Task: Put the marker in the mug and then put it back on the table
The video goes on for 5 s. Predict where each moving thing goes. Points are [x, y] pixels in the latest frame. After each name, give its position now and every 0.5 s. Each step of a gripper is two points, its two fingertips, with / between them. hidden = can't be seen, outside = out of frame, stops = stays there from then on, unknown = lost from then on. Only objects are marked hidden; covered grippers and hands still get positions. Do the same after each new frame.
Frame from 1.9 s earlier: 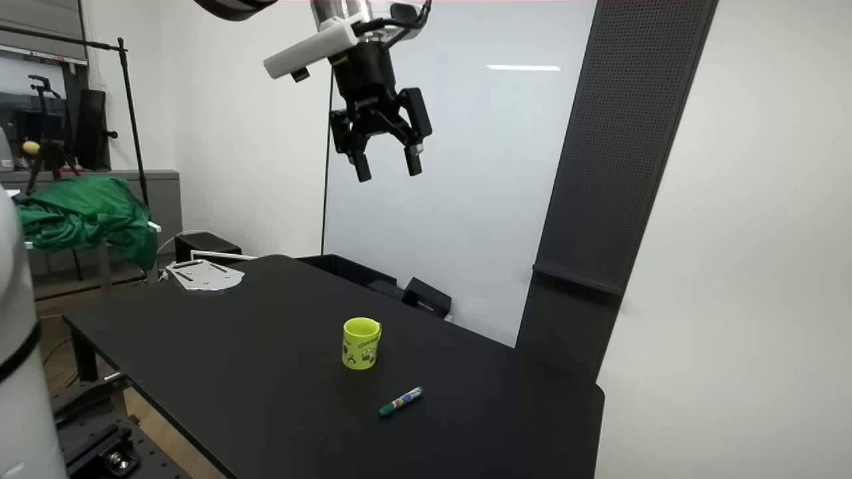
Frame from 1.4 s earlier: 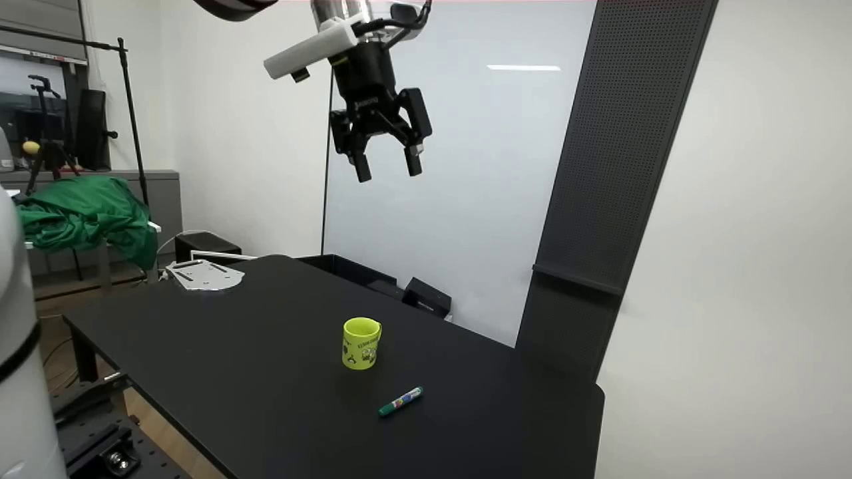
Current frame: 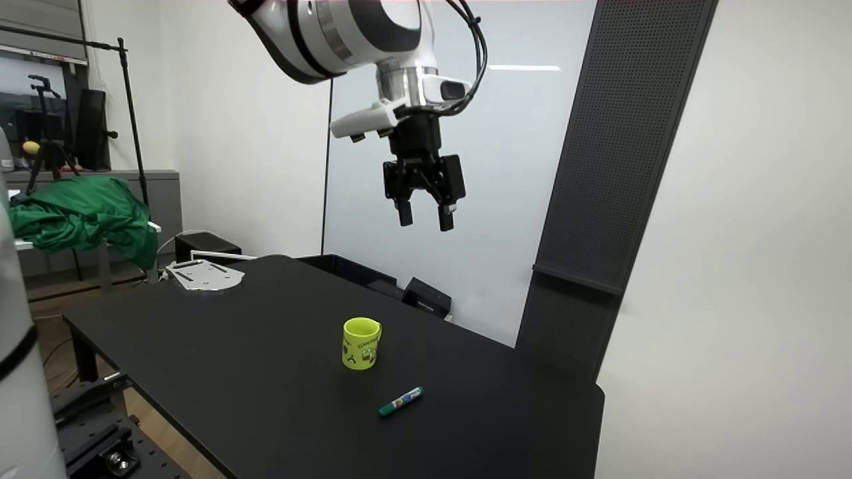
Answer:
gripper: [447, 227]/[410, 224] [459, 251]/[422, 245] [454, 279]/[420, 270] [447, 300]/[416, 287] [443, 306]/[413, 292] [444, 310]/[414, 296] [436, 338]/[411, 318] [430, 364]/[406, 342] [432, 377]/[408, 355] [431, 377]/[408, 355] [428, 389]/[406, 366]

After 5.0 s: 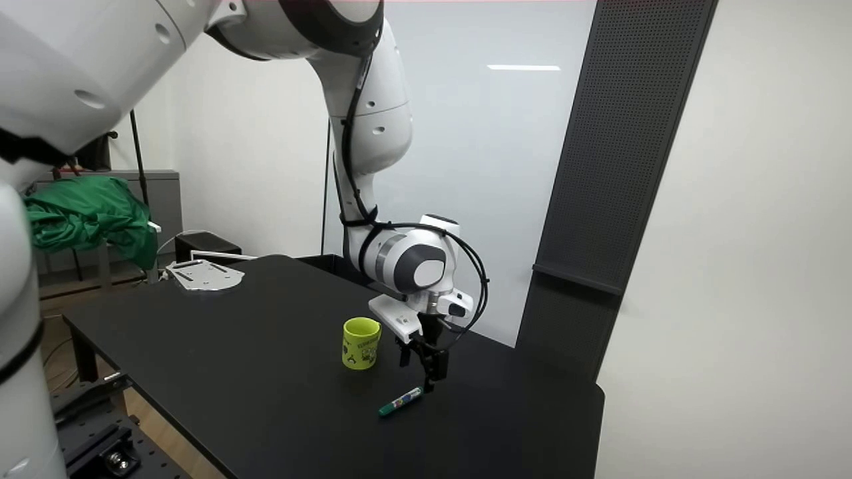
green marker: [401, 402] [401, 402] [401, 402] [401, 403] [408, 404] [415, 384] [410, 353] [399, 331] [386, 318] [372, 304] [373, 300]
gripper: [428, 389]/[406, 366] [426, 403]/[404, 379] [421, 412]/[403, 392] [417, 405]/[410, 398] [423, 406]/[417, 399] [434, 386]/[428, 380] [427, 352]/[421, 347] [415, 325]/[409, 320] [394, 311]/[388, 307] [387, 301]/[381, 297] [390, 293]/[384, 289]

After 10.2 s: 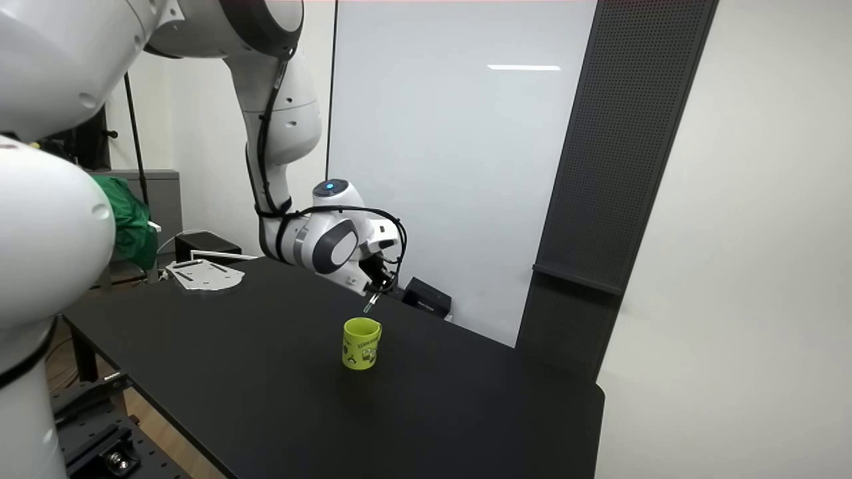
green marker: [374, 299] [370, 308] [366, 316] [365, 322] [364, 335] stops
gripper: [387, 291]/[380, 288] [384, 298]/[377, 295] [379, 307]/[372, 304] [376, 312]/[369, 309] [382, 314]/[363, 306] [387, 303]/[361, 292] [389, 305]/[361, 296] [395, 297]/[363, 296] [386, 277]/[352, 281] [377, 261]/[342, 265] [375, 254]/[341, 259]

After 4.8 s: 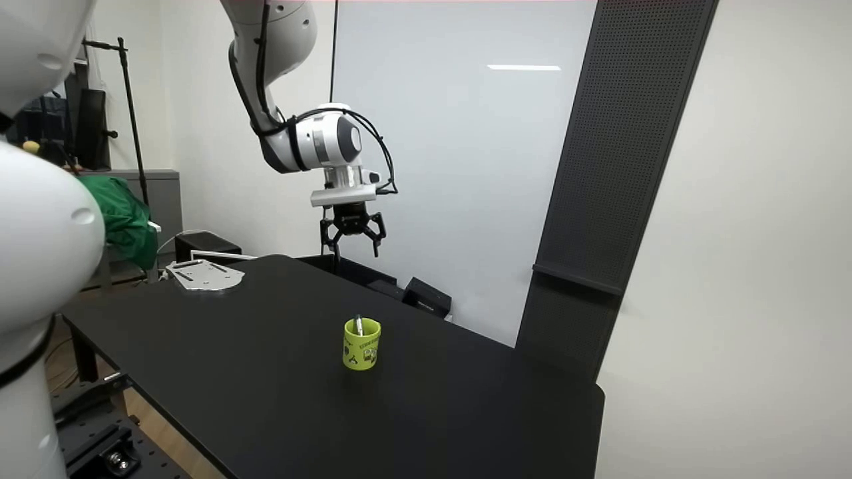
gripper: [375, 255]/[340, 259] [376, 256]/[342, 260] [376, 256]/[341, 260] [377, 265]/[343, 268] [377, 275]/[343, 279] [376, 285]/[342, 289] [376, 290]/[341, 293] [375, 295]/[341, 298] [373, 299]/[339, 302] stops

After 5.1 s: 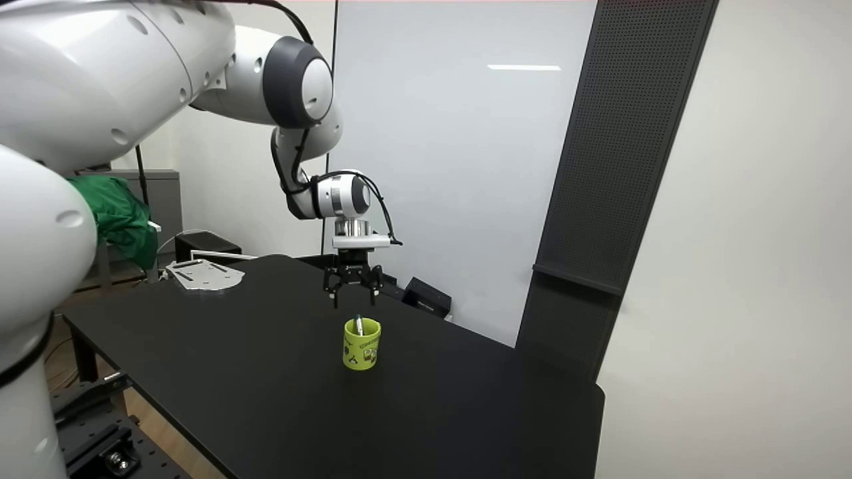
green marker: [361, 337] [361, 337] [361, 337] [361, 337] [361, 337] [361, 337] [360, 337] [361, 334] [363, 323] [362, 305] [361, 291]
gripper: [371, 305]/[338, 308] [371, 307]/[337, 310] [370, 308]/[337, 311] [370, 309]/[337, 312] [370, 310]/[336, 313] [370, 311]/[337, 314] [362, 316]/[346, 318] [359, 317]/[350, 318] [366, 302]/[358, 303] [367, 283]/[359, 283] [356, 271]/[348, 272]

